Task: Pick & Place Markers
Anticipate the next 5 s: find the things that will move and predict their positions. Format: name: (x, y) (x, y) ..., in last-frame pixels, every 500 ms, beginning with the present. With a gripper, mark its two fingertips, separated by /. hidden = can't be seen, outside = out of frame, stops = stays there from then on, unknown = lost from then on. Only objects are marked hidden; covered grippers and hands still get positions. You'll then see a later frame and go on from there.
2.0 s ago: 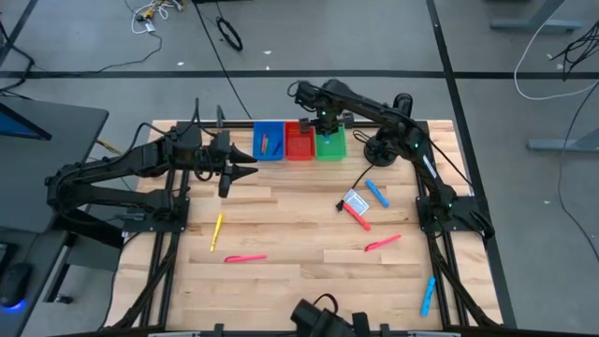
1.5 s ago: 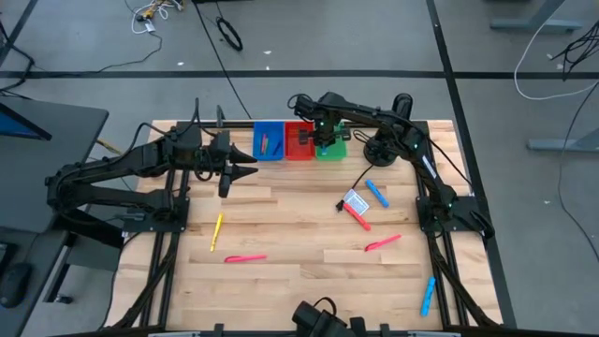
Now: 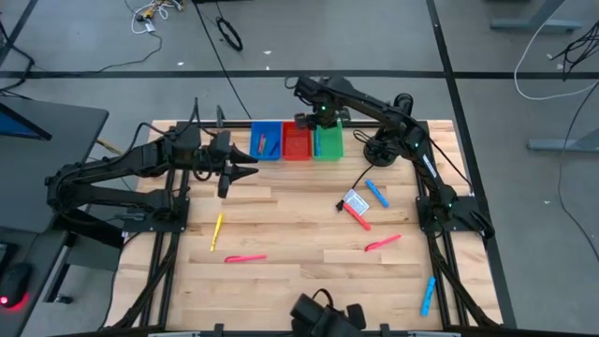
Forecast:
robot's left gripper: (259, 161)/(259, 170) (259, 158)/(260, 167) (259, 154)/(260, 163) (259, 153)/(260, 161) (258, 151)/(260, 159) (242, 159)/(244, 167) (221, 175)/(220, 183) (221, 168)/(222, 176) (230, 172)/(231, 179) (232, 174)/(233, 181) (233, 178)/(234, 185)
robot's right gripper: (315, 131)/(323, 130) (297, 115)/(305, 112) (273, 116)/(280, 108) (256, 150)/(263, 130) (258, 176)/(263, 154) (258, 176)/(263, 154) (257, 175)/(262, 154) (257, 185)/(260, 163) (257, 185)/(260, 164) (256, 181)/(259, 159) (269, 176)/(277, 158)

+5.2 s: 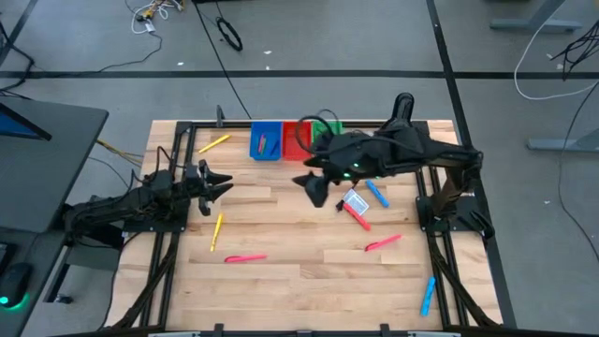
robot's right gripper: (293, 180)/(304, 165) (337, 208)/(351, 196) (346, 234)/(362, 228) (360, 272)/(381, 273) (352, 286)/(372, 289) (373, 291)/(393, 293) (384, 292)/(403, 294) (408, 300)/(427, 300) (416, 309)/(435, 307) stops

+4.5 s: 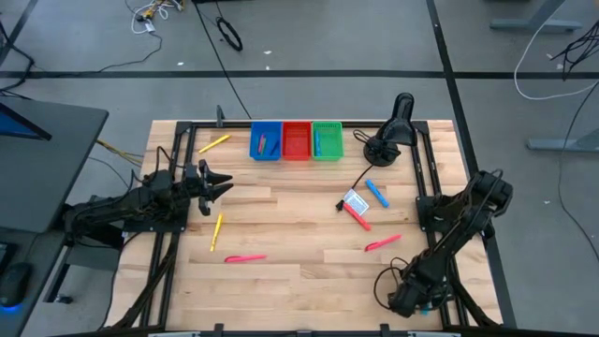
light blue marker: (428, 296) (428, 296) hidden hidden hidden hidden hidden hidden hidden (398, 279) (393, 268)
robot's right gripper: (416, 311)/(435, 308) (415, 309)/(432, 305) (412, 309)/(429, 304) (408, 308)/(425, 303) (403, 303)/(420, 300) (393, 293)/(411, 292) (385, 290)/(403, 291) (389, 285)/(407, 286) (390, 288)/(400, 288) (390, 292)/(394, 292) (391, 284)/(394, 284)

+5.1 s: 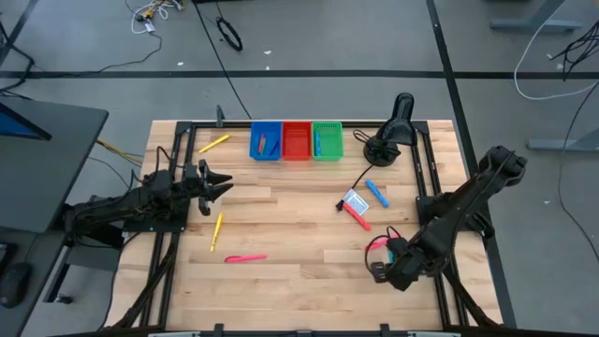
light blue marker: (393, 268) (393, 254) (385, 246) (357, 222) (331, 195) (321, 160) (324, 141) hidden hidden hidden (330, 135)
robot's right gripper: (391, 282)/(395, 282) (395, 268)/(398, 267) (388, 262)/(390, 260) (366, 246)/(369, 244) (331, 210)/(333, 210) (317, 170)/(320, 170) (326, 138)/(328, 138) (337, 115)/(339, 115) (333, 119)/(335, 119) (329, 129)/(331, 129) (329, 142)/(331, 141)

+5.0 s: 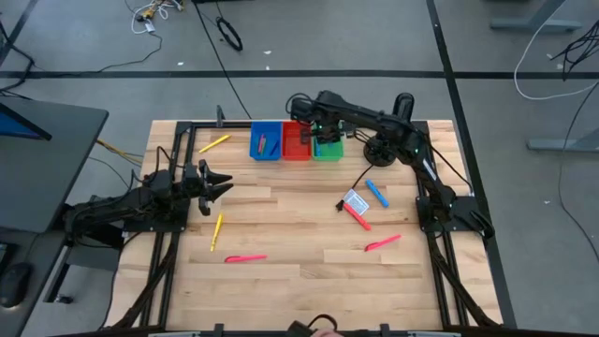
robot's right gripper: (329, 142)/(331, 141) (327, 148)/(328, 148) (322, 148)/(324, 148) (320, 150)/(325, 149) (319, 149)/(324, 149) (317, 149)/(326, 148) (315, 146)/(325, 144) (316, 142)/(326, 138) (323, 154)/(331, 146) (325, 166)/(328, 155) (330, 177)/(326, 165)

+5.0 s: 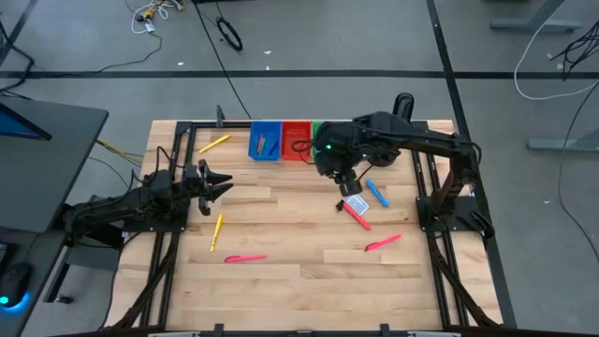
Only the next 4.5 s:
red marker: (357, 216) (357, 216) (357, 216) (357, 216) (357, 216) (357, 216) (357, 216) (350, 212) (330, 203) (310, 195)
robot's right gripper: (330, 177)/(326, 165) (343, 188)/(344, 176) (350, 205)/(355, 196) (353, 216)/(359, 207) (354, 224)/(361, 216) (355, 224)/(361, 217) (358, 221)/(360, 219) (358, 222)/(359, 220) (341, 221)/(343, 219) (312, 202)/(314, 200)

